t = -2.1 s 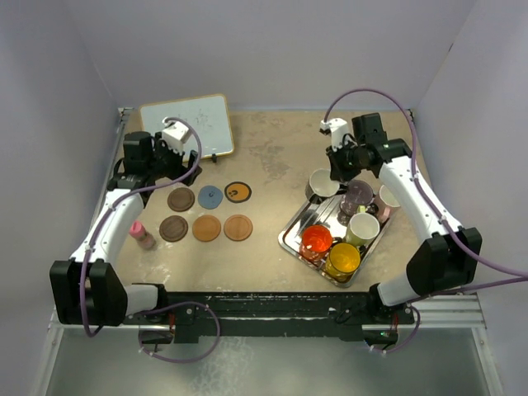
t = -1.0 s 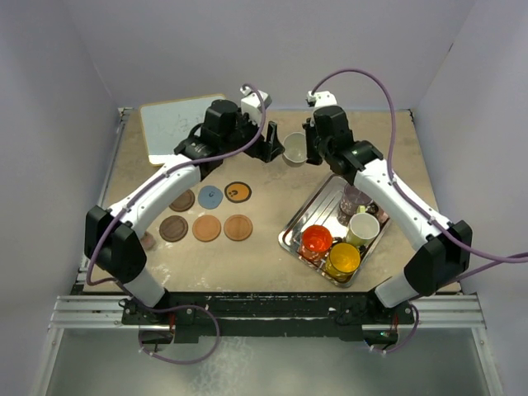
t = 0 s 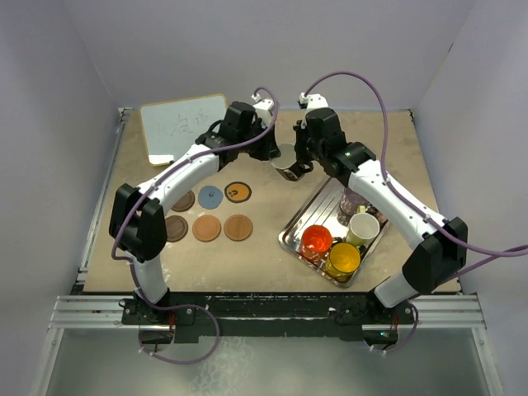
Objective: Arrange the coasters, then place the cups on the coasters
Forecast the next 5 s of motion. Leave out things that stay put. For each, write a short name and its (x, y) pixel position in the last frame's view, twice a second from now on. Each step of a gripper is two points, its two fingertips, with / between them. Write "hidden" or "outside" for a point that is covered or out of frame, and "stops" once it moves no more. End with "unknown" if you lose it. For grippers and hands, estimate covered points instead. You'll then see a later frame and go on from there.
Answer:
black mug with white interior: (288, 163) (272, 161) (206, 161) (178, 189) stops
robot's left gripper: (280, 153)/(281, 154) (262, 149)/(264, 150) (195, 151)/(196, 152) (175, 174)/(176, 175) (177, 177)/(178, 178) (178, 176)/(178, 178) (176, 177)/(177, 178) (174, 172)/(178, 180) (163, 149)/(174, 163) (151, 140)/(174, 155) (154, 146)/(179, 157)
robot's right gripper: (295, 147)/(296, 147) (291, 146)/(292, 146) (306, 158)/(316, 151) (310, 185)/(327, 169) (313, 190)/(332, 171) (314, 191)/(333, 171) (315, 191)/(335, 171) (316, 190)/(336, 170) (322, 188)/(344, 168) (339, 184)/(363, 168) (368, 181)/(396, 172)

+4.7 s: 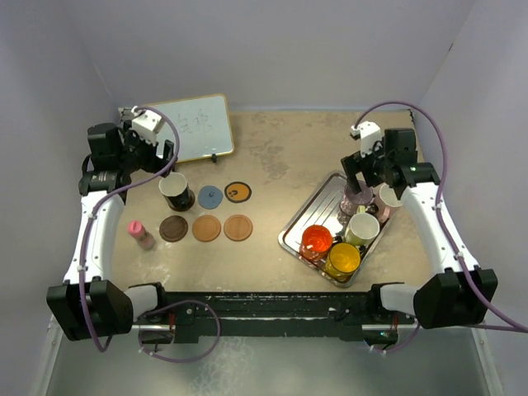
pink mug: (388, 201) (388, 201) (389, 200) (388, 200) (388, 199) (393, 184) (357, 177) (319, 170) (284, 164) (276, 168) (268, 172)
robot's left gripper: (153, 144)/(177, 157) (155, 148)/(179, 158) (153, 146)/(179, 158) (153, 144)/(179, 156) (156, 145)/(181, 157) (157, 145)/(182, 157) (157, 143)/(182, 155) (158, 134)/(182, 147) (190, 141)/(210, 157) (224, 155)/(240, 169) (241, 154)/(257, 163)
robot's right gripper: (349, 182)/(374, 168) (376, 184)/(404, 176) (393, 191)/(416, 189) (395, 197)/(406, 196) (400, 194)/(402, 194) (406, 181)/(408, 180) (405, 140)/(406, 139) (342, 132)/(344, 131) (288, 154)/(289, 153) (267, 166)/(268, 165) (270, 163)/(272, 162)

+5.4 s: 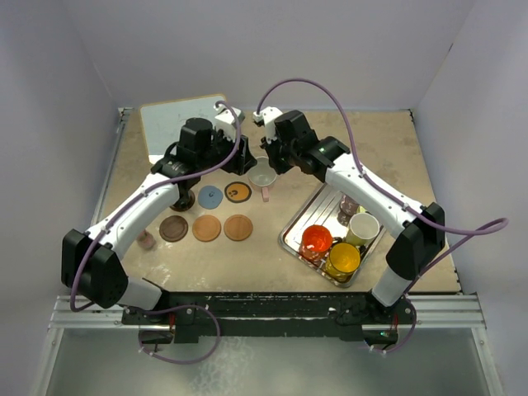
pink mug: (262, 175) (262, 174) (262, 180) (252, 176) (227, 173) (216, 177) (212, 182) (212, 183) (210, 184) stops
robot's left gripper: (244, 155)/(256, 161) (246, 156)/(256, 161) (254, 164)/(256, 165) (246, 166)/(248, 166) (217, 164)/(219, 165) (204, 167)/(205, 168) (202, 172)/(204, 173) stops
robot's right gripper: (270, 163)/(271, 162) (270, 163)/(271, 162) (267, 165)/(268, 164) (262, 161)/(262, 161) (279, 168)/(290, 156) (323, 182)/(348, 164) (328, 184)/(353, 168) stops

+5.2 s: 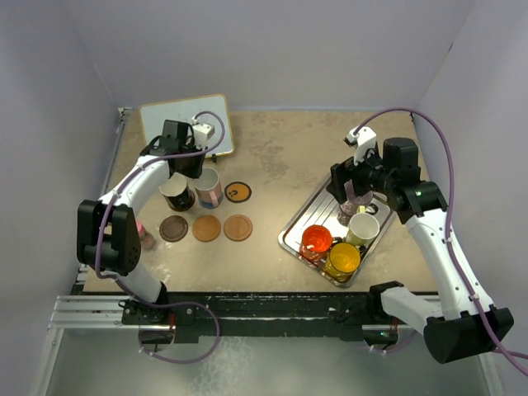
pale yellow-green mug: (361, 229) (361, 229) (361, 229) (361, 229) (361, 229) (360, 221) (355, 200) (337, 178) (316, 165) (302, 162) (299, 163)
robot's left gripper: (199, 171)/(202, 173) (196, 162)/(202, 164) (181, 151)/(201, 161) (180, 154)/(202, 167) (181, 154)/(204, 167) (181, 154)/(204, 167) (181, 152)/(203, 165) (191, 153)/(212, 168) (210, 138)/(230, 154) (236, 137)/(254, 153) (265, 147)/(281, 158)
robot's right gripper: (327, 187)/(352, 170) (332, 187)/(357, 171) (351, 198)/(376, 184) (364, 220)/(381, 206) (365, 221)/(369, 217) (369, 215)/(370, 214) (369, 189)/(370, 189) (348, 169)/(349, 168) (324, 157)/(325, 157) (315, 153)/(316, 152) (312, 154)/(313, 154)

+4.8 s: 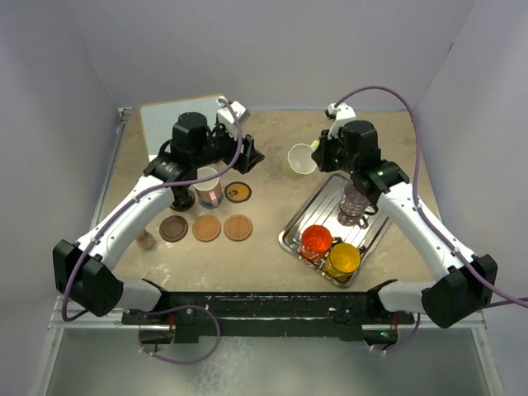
pale yellow-green mug: (300, 161) (298, 165) (297, 175) (287, 161) (288, 162) (287, 162) (287, 163) (287, 171) (282, 182) (279, 191) (284, 196)
robot's left gripper: (248, 141)/(264, 156) (274, 142)/(291, 150) (274, 150)/(291, 156) (260, 156)/(276, 161) (264, 141)/(278, 147) (277, 138)/(288, 146) (289, 141)/(297, 149) (290, 153)/(295, 160) (286, 169)/(288, 171) (283, 176)/(284, 178) (272, 186)/(272, 187)
robot's right gripper: (313, 154)/(314, 154) (312, 154)/(313, 154) (308, 160)/(309, 160) (316, 166)/(316, 165) (298, 167)/(307, 164) (293, 169)/(307, 165) (295, 171)/(310, 169) (303, 175)/(317, 173) (309, 177)/(323, 174) (313, 175)/(327, 172) (321, 175)/(335, 170)

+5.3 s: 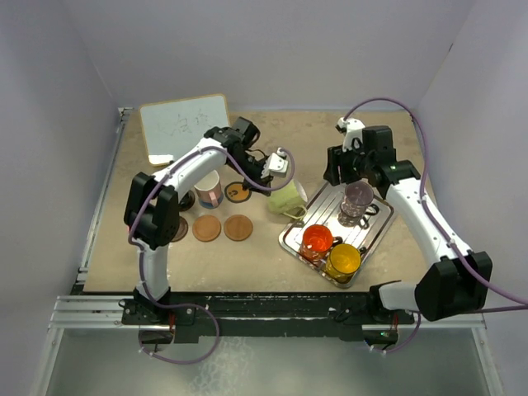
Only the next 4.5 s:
pale yellow-green mug: (287, 198) (297, 192) (299, 195) (298, 193) (295, 187) (279, 173) (263, 176) (250, 179) (248, 182) (244, 185)
robot's left gripper: (272, 194)/(271, 195) (274, 193)/(273, 196) (272, 189)/(271, 199) (269, 190)/(268, 202) (262, 183)/(263, 196) (224, 156)/(232, 167) (143, 132)/(172, 141) (126, 134)/(158, 139) stops
robot's right gripper: (325, 176)/(340, 170) (316, 183)/(331, 177) (300, 182)/(314, 176) (301, 193)/(307, 187) (301, 184)/(302, 184) (276, 174)/(277, 173) (251, 178)/(251, 178) (240, 180)/(240, 179) (238, 184)/(238, 183) (235, 189)/(235, 188)

